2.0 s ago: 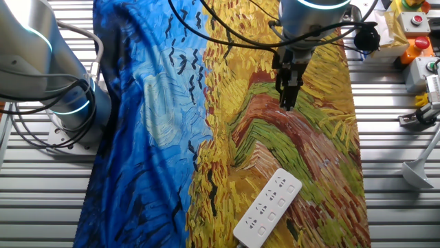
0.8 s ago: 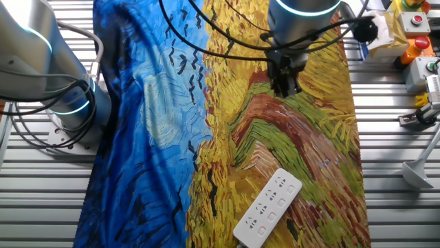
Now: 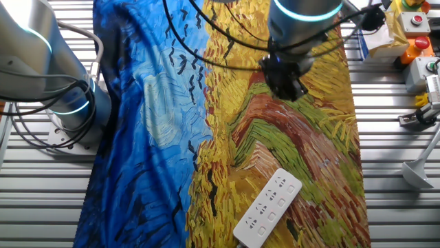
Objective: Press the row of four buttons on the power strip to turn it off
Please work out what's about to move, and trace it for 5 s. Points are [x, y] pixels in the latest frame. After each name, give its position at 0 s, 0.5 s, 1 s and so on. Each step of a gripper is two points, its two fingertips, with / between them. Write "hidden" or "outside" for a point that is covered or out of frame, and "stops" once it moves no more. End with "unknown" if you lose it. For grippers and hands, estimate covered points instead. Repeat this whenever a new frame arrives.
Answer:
gripper: [279, 96]/[283, 99] [281, 118]/[285, 121] [283, 138]/[287, 140] [284, 139]/[288, 141] [282, 143]/[287, 145] [274, 165]/[278, 167] [265, 189]/[269, 190] [261, 193]/[265, 194] [261, 194]/[265, 195] [256, 210]/[261, 211] [255, 213]/[259, 214]

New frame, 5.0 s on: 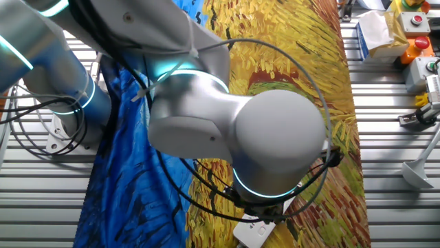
gripper: [255, 213]/[259, 214] [254, 217]/[258, 217] [251, 232]/[255, 232] [252, 233]/[256, 234] [253, 233]/[258, 234] [255, 233]/[259, 234] [256, 233]/[260, 233] [256, 232]/[261, 232] [256, 231]/[261, 231] [257, 231]/[261, 232] [259, 234]/[263, 235]

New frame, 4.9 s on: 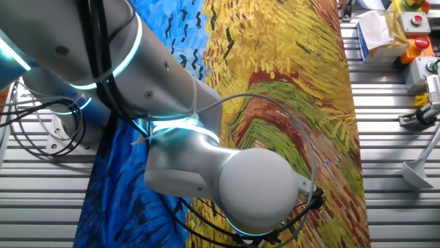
gripper: [259, 234]/[263, 235] [257, 234]/[261, 234] [262, 228]/[266, 228] [267, 222]/[271, 223] [269, 219]/[273, 220] [270, 219]/[274, 220] [268, 220]/[272, 220] [269, 221]/[273, 222] [269, 219]/[273, 220] stops

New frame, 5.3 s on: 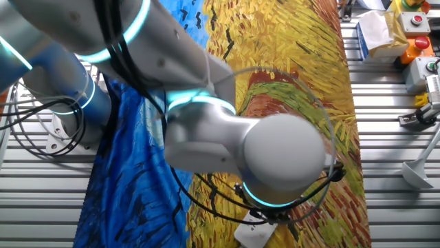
gripper: [268, 216]/[272, 216] [271, 207]/[275, 208] [277, 201]/[281, 203] [278, 203]/[282, 205] [279, 205]/[283, 207] [279, 204]/[283, 205] [278, 202]/[283, 204] [283, 195]/[287, 197] [287, 192]/[291, 193] stops

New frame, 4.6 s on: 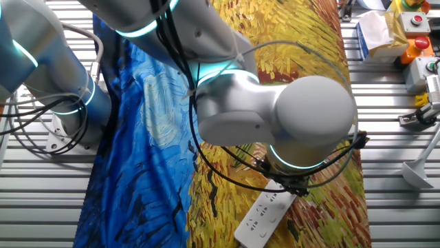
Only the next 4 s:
gripper: [289, 190]/[294, 192] [289, 190]/[293, 191] [288, 190]/[292, 191] [288, 190]/[292, 192] [288, 192]/[292, 193] [288, 188]/[292, 190] [277, 193]/[282, 194] [268, 200]/[272, 201] [274, 200]/[278, 202]

